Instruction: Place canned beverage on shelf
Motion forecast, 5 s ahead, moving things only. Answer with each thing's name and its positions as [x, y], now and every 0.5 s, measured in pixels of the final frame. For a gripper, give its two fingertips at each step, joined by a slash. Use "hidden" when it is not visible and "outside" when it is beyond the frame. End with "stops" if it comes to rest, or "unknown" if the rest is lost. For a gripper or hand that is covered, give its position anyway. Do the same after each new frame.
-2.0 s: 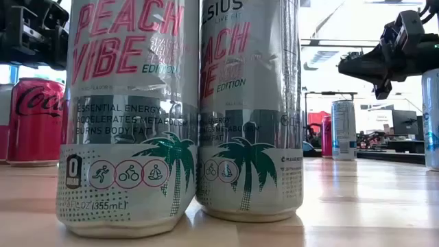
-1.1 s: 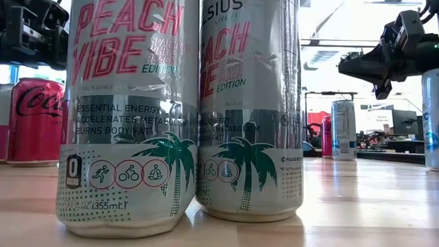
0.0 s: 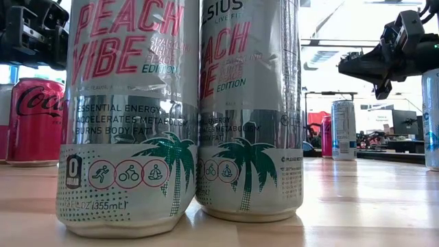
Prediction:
left gripper: [106, 60]/[108, 62] [106, 60]/[108, 62] [115, 56]/[117, 57] [130, 47]/[132, 48] outside outside outside outside outside outside outside
right gripper: [339, 67]/[340, 70] [339, 67]/[340, 70] [338, 66]/[339, 69] [337, 64]/[338, 67] [332, 33]/[334, 36] [318, 13]/[326, 22] [301, 17]/[321, 29] [316, 59]/[342, 62] [324, 84]/[355, 82] [327, 97]/[355, 94] [329, 109]/[355, 106]

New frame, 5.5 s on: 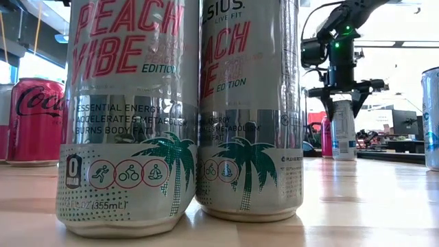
white and blue slim can: [344, 130] [342, 130] [341, 130] [320, 115] hidden hidden hidden hidden hidden hidden hidden
right gripper: [331, 121]/[355, 118] [328, 120]/[353, 118] [327, 119]/[352, 117] [308, 102]/[334, 100] [290, 99]/[315, 98] [272, 101]/[295, 102] [257, 103]/[279, 105] [255, 100]/[278, 103] [255, 89]/[278, 92] outside outside

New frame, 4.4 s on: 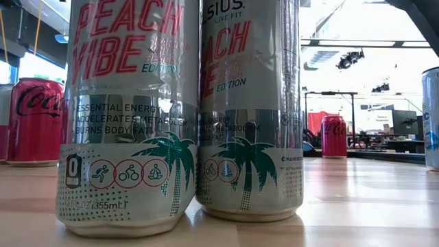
right gripper: outside outside outside outside outside [261, 98]/[283, 102] outside outside outside outside [256, 78]/[287, 83]

